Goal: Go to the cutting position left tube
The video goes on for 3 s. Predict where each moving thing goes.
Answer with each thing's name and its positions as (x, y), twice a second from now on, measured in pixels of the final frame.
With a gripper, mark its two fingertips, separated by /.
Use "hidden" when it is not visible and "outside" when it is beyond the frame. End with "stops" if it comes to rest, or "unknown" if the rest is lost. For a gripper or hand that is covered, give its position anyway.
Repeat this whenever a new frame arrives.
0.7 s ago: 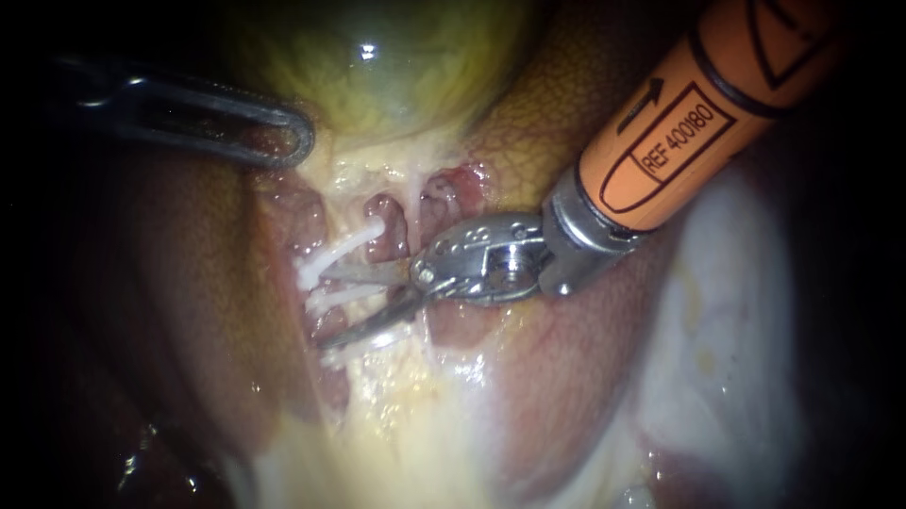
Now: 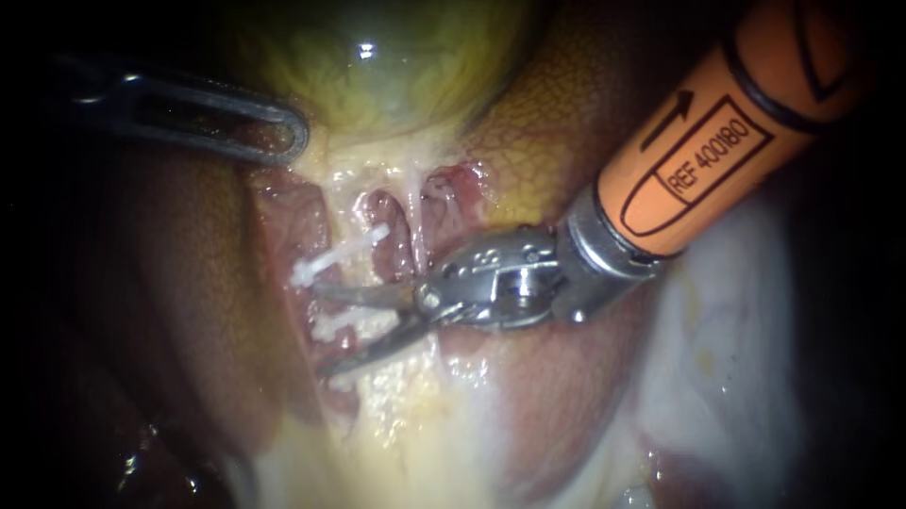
pale tube with three white clips: (360, 290) (362, 293) (362, 293) (362, 293) (356, 294) (347, 295) (338, 297)
right gripper: (310, 290)/(319, 375) (378, 286)/(386, 375) (396, 266)/(410, 347) (381, 253)/(401, 325) (336, 262)/(363, 331) (286, 278)/(320, 345) (235, 293)/(278, 358)

